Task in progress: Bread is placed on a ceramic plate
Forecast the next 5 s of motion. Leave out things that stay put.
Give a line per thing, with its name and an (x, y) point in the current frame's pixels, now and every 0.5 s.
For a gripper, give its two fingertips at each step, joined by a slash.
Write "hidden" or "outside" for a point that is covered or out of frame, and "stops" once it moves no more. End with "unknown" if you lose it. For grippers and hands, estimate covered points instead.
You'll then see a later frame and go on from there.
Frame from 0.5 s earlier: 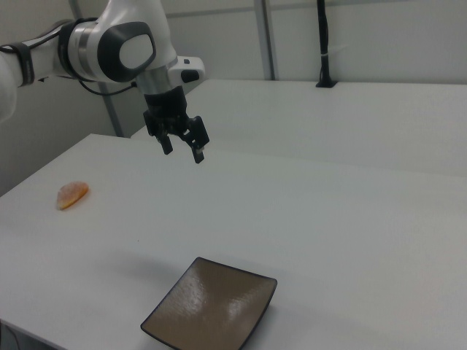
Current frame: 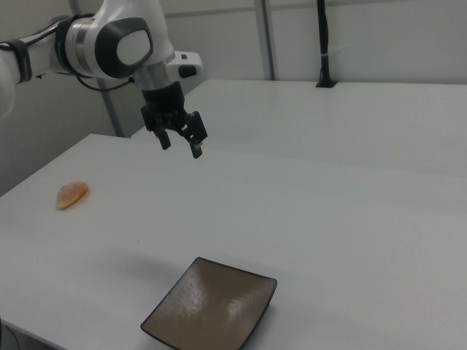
small bread roll: (72, 195) (72, 195) (72, 195) (72, 195) (72, 195) (72, 195) (72, 195) (72, 195) (72, 195) (73, 194) (74, 182)
gripper: (199, 156)/(170, 149) (196, 155)/(167, 147) (179, 154)/(150, 148) (156, 155)/(128, 149) (110, 149)/(84, 145) (81, 158)/(56, 154) (80, 171)/(56, 168) (81, 184)/(57, 183) (82, 189)/(59, 187) (75, 193)/(63, 193) (73, 185)/(66, 185)

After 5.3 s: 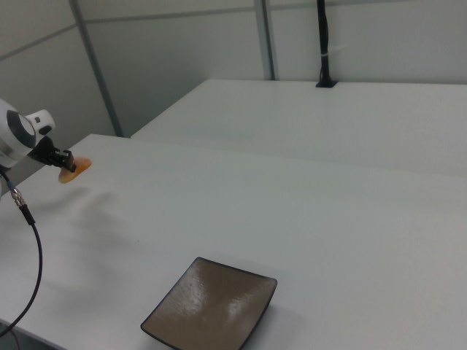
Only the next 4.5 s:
small bread roll: (74, 168) (109, 182) (144, 196) (179, 209) (191, 271) (196, 290) (200, 304) (203, 309) (204, 310) (206, 311)
gripper: (74, 169)/(69, 168) (102, 175)/(97, 175) (135, 169)/(129, 170) (183, 208)/(174, 208) (196, 275)/(184, 274) (205, 284)/(188, 283) (216, 281)/(184, 279) (221, 274)/(179, 272) (214, 203)/(178, 193) (181, 167)/(152, 159)

